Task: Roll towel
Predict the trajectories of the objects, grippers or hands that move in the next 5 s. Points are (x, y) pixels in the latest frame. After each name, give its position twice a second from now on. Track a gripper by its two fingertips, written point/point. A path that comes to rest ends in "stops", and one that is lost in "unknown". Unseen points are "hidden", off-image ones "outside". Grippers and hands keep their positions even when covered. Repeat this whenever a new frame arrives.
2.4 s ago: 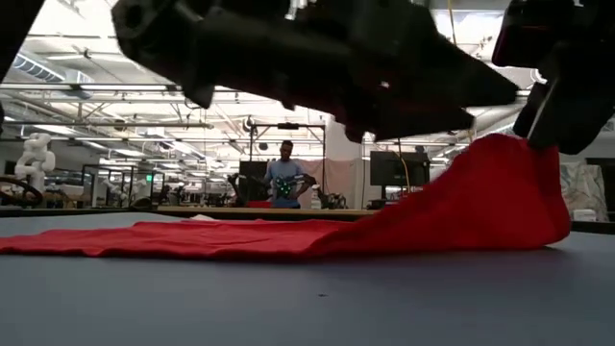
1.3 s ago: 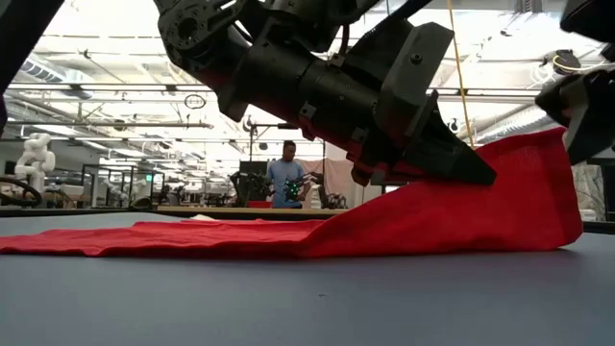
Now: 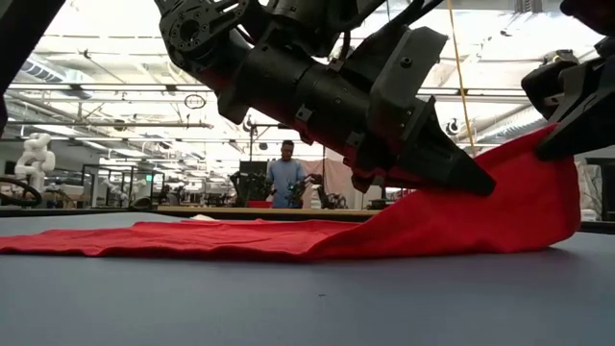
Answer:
red towel: (377, 217) (377, 219) (349, 208) (325, 199) (315, 202) (315, 203) (305, 206) (292, 210) (288, 212) (303, 240) (312, 249)
robot's left gripper: (488, 179)/(490, 178) (414, 191)/(424, 176) (135, 159)/(113, 166) outside outside (9, 226)/outside (31, 225)/(12, 236) (37, 215)/(35, 216) outside outside outside
robot's right gripper: (536, 154)/(535, 154) (535, 155)/(535, 155) (485, 128)/(485, 128) (481, 144)/(481, 144) (480, 148)/(480, 148) (482, 150)/(482, 150) (485, 154)/(485, 154) (494, 161)/(494, 161) (581, 146)/(581, 146) outside outside

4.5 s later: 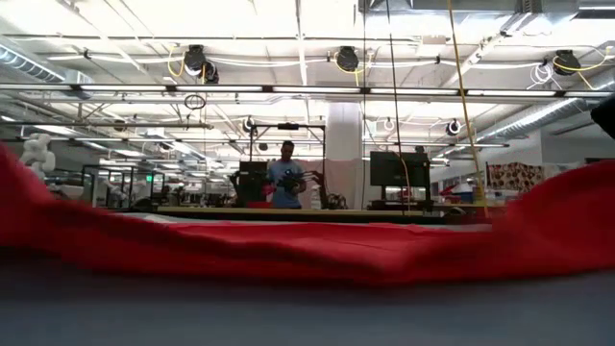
red towel: (303, 240) (312, 249) (301, 231) (283, 200) (264, 170) (270, 179) (275, 188) (270, 193) (265, 197) (265, 202) (272, 208)
robot's left gripper: outside outside outside outside outside (70, 51)/(70, 51) (158, 111)/(159, 111) (160, 131)/(160, 132) (154, 141)/(155, 141) (166, 145)/(167, 146) (161, 171)/(161, 171)
robot's right gripper: outside outside outside outside outside (503, 71)/(503, 71) (437, 140)/(437, 140) (431, 165)/(431, 165) (449, 183)/(449, 183) (435, 172)/(435, 172) (431, 179)/(431, 179)

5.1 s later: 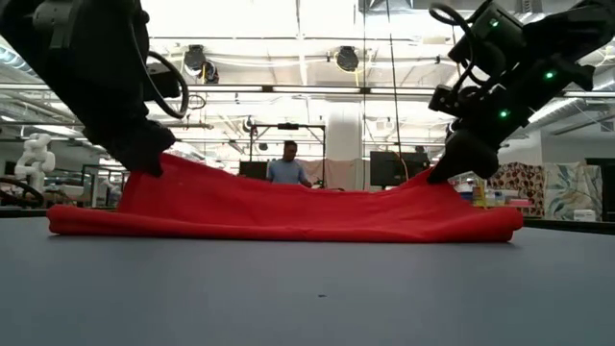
red towel: (273, 210) (261, 209) (261, 207) (259, 209) (265, 216) (270, 223) (275, 229) stops
robot's left gripper: (158, 173)/(158, 174) (153, 167)/(153, 168) (151, 164)/(151, 165) (156, 166)/(156, 167) (158, 166)/(158, 166) (156, 164)/(163, 169) (158, 151)/(164, 156) (197, 114)/(202, 117) (182, 154)/(187, 158) (164, 177)/(170, 181) (159, 196)/(165, 198)
robot's right gripper: (428, 180)/(428, 180) (423, 188)/(423, 188) (420, 186)/(420, 186) (424, 191)/(424, 191) (423, 192)/(425, 188) (425, 180)/(428, 175) (424, 194)/(427, 194) (418, 200)/(422, 201) (423, 225)/(425, 227) (421, 227)/(421, 228) (426, 226)/(427, 227)

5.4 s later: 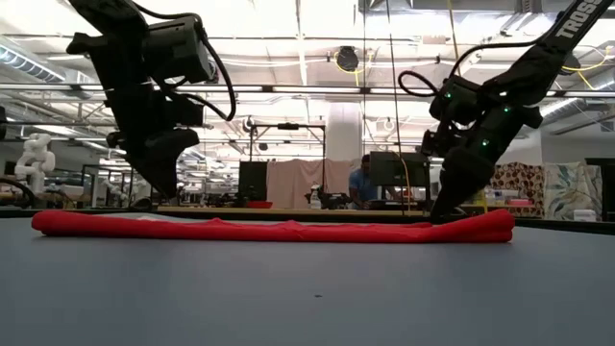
red towel: (275, 229) (275, 229) (275, 229) (279, 228) (284, 228) (291, 226) (314, 219) (338, 207) (348, 197) stops
robot's left gripper: (167, 193)/(173, 195) (167, 192)/(174, 194) (167, 192)/(174, 194) (145, 210)/(151, 213) (157, 198)/(162, 199) (151, 205)/(157, 203) (146, 208)/(153, 206) (249, 147)/(252, 141) (265, 182)/(270, 178) (263, 203)/(265, 202) (267, 195)/(267, 194)
robot's right gripper: (432, 218)/(432, 219) (428, 218)/(428, 219) (426, 229)/(427, 229) (427, 225)/(427, 225) (420, 210)/(420, 210) (419, 208)/(419, 208) (416, 171)/(416, 171) (407, 136)/(407, 136) (399, 114)/(399, 114) stops

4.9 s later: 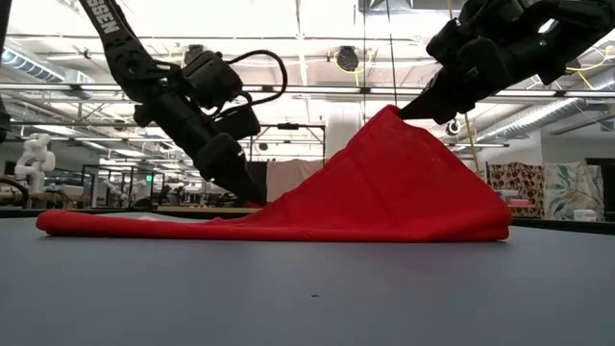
red towel: (348, 197) (341, 190) (333, 183) (333, 182) (334, 179) (340, 179) (348, 182) (351, 184) (354, 186) (356, 190) (357, 197)
robot's left gripper: (265, 200)/(265, 200) (277, 167)/(278, 166) (272, 178)/(272, 172) (226, 216)/(221, 211) (209, 215)/(203, 213) (200, 201)/(195, 198) (183, 216)/(179, 217) (192, 215)/(190, 214) (186, 226)/(185, 226) (191, 213)/(191, 213) (195, 206)/(194, 206)
robot's right gripper: (398, 115)/(398, 115) (389, 91)/(389, 91) (386, 63)/(386, 63) (395, 80)/(395, 80) (410, 53)/(410, 53) (418, 56)/(418, 56) (421, 62)/(421, 62) (425, 66)/(425, 66) (428, 70)/(428, 70) (430, 78)/(430, 78) (425, 97)/(425, 97)

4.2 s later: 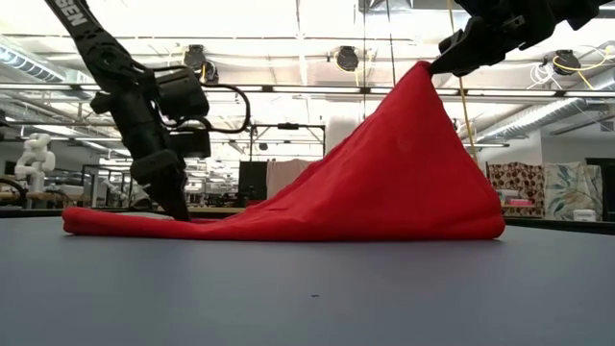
red towel: (355, 186) (356, 194) (358, 201) (357, 200) (357, 200) (357, 199) (357, 201) (358, 207) stops
robot's left gripper: (187, 223)/(187, 224) (192, 210)/(192, 210) (198, 204)/(198, 204) (201, 202)/(201, 202) (208, 197)/(208, 198) (213, 192)/(212, 192) (218, 186)/(217, 186) (203, 196)/(203, 196) (193, 203)/(195, 200) (188, 210)/(191, 205) (200, 203)/(203, 197)
robot's right gripper: (428, 71)/(428, 71) (428, 86)/(428, 86) (424, 100)/(424, 100) (422, 99)/(422, 99) (422, 99)/(422, 99) (423, 94)/(423, 94) (423, 94)/(423, 94) (420, 114)/(420, 114) stops

